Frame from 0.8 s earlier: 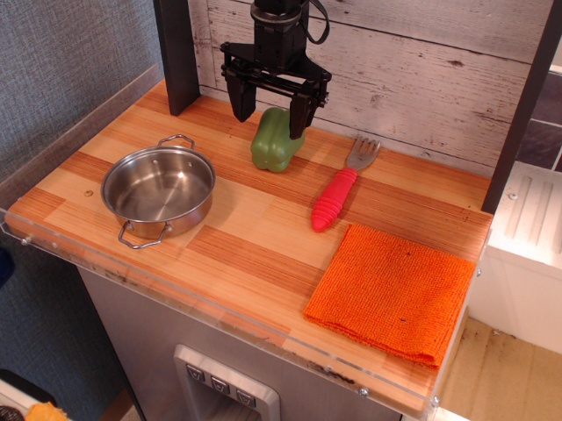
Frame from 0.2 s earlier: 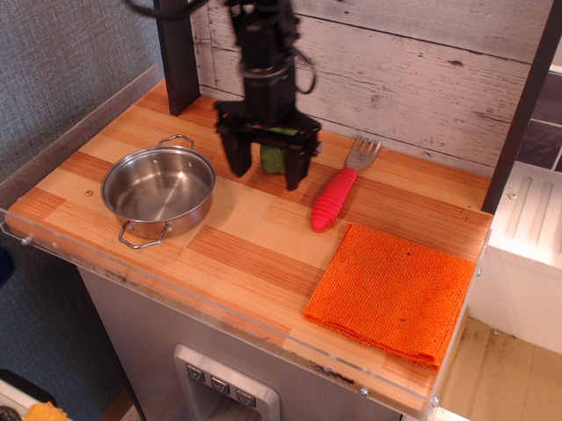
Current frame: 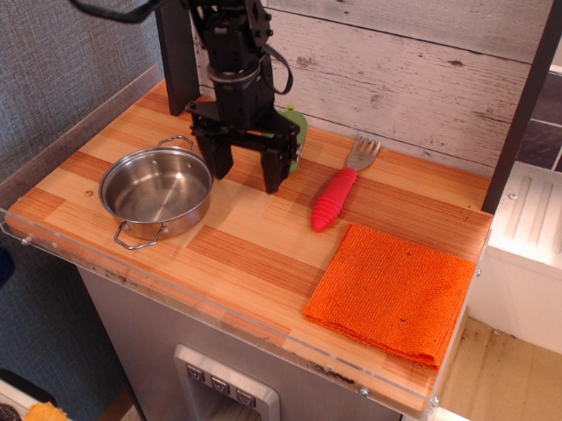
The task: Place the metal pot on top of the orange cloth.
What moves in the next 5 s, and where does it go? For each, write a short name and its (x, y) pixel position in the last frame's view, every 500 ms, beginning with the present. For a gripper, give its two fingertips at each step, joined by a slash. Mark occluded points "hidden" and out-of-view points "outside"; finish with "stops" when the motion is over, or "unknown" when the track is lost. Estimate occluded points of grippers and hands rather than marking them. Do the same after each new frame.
metal pot: (156, 191) (156, 191) (156, 191) (201, 197) (247, 204) (303, 214) (376, 245) (371, 256) (371, 260) stops
black robot gripper: (220, 177)/(271, 191) (201, 174)/(255, 190) (177, 199)/(229, 217) (230, 210)/(266, 224) (283, 221)/(303, 230) (346, 239)/(353, 245) (412, 280)/(424, 290) (402, 287)/(417, 302) (385, 271)/(418, 305) (280, 210)/(337, 245) (181, 191)/(241, 214)

